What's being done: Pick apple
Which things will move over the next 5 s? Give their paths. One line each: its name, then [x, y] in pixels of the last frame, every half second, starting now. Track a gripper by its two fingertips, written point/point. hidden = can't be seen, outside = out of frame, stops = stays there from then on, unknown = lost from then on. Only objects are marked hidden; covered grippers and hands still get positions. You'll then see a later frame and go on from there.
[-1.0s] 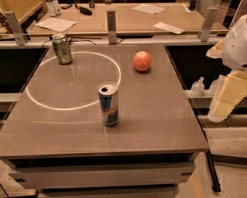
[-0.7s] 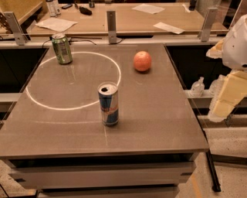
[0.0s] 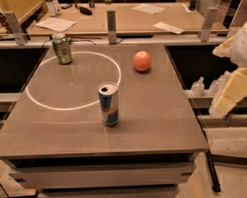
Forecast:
robot gripper: [215, 114]/[214, 52] [211, 106]/[219, 53] [207, 101]/[220, 55] [189, 97]/[211, 62] [182, 93]/[205, 62] [180, 89]/[201, 58] [178, 85]/[198, 54] [169, 81]/[187, 50] [160, 79]/[178, 49] [153, 76]/[170, 48] [146, 75]/[162, 47]

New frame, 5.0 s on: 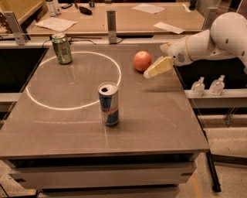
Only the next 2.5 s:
robot gripper: [146, 75]/[162, 47] [140, 73]/[155, 46] [139, 73]/[152, 47] [138, 71]/[151, 48] [138, 69]/[149, 49] [138, 66]/[148, 49]

